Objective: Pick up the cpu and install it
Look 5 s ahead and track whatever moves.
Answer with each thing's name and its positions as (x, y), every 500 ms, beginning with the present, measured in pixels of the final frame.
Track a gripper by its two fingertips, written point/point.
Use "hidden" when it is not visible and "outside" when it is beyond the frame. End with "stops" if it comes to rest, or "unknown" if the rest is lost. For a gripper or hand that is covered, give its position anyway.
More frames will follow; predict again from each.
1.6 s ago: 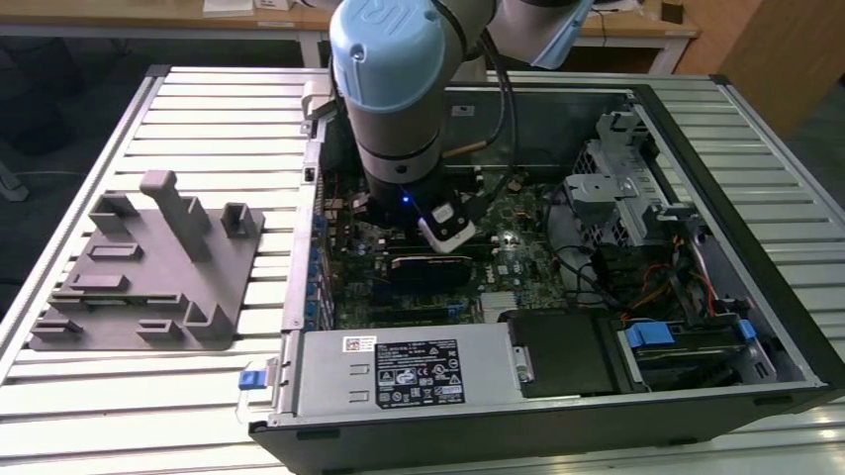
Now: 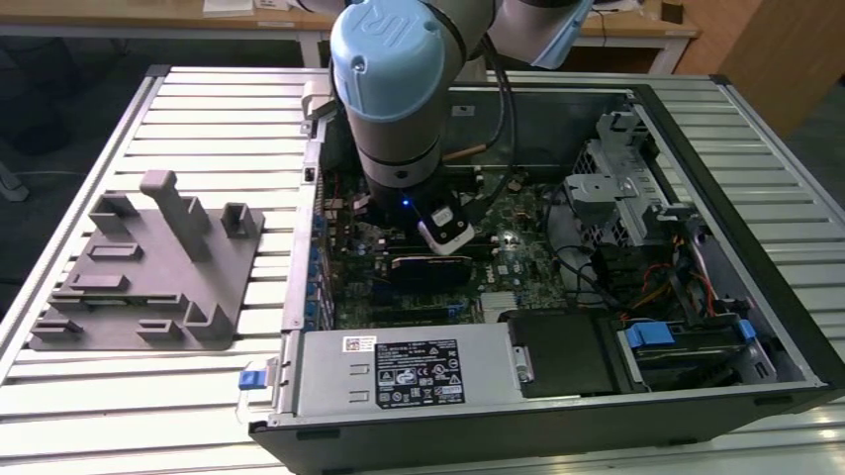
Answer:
gripper: (410, 231)/(410, 231) (410, 232)/(410, 232) (410, 230)/(410, 230) (410, 224)/(410, 224) (411, 216)/(410, 216) (411, 211)/(411, 211) (412, 217)/(411, 217) (417, 215)/(416, 215) (424, 213)/(423, 213) (430, 211)/(429, 211) (434, 210)/(434, 210)

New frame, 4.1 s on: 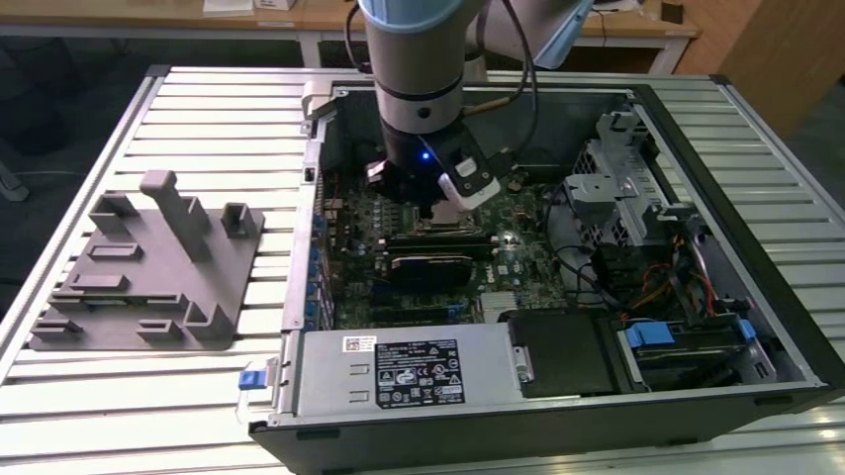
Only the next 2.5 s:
gripper: (425, 212)/(424, 212) (431, 211)/(431, 211) (435, 210)/(434, 210) (438, 206)/(438, 206) (443, 203)/(442, 203) (447, 203)/(447, 203)

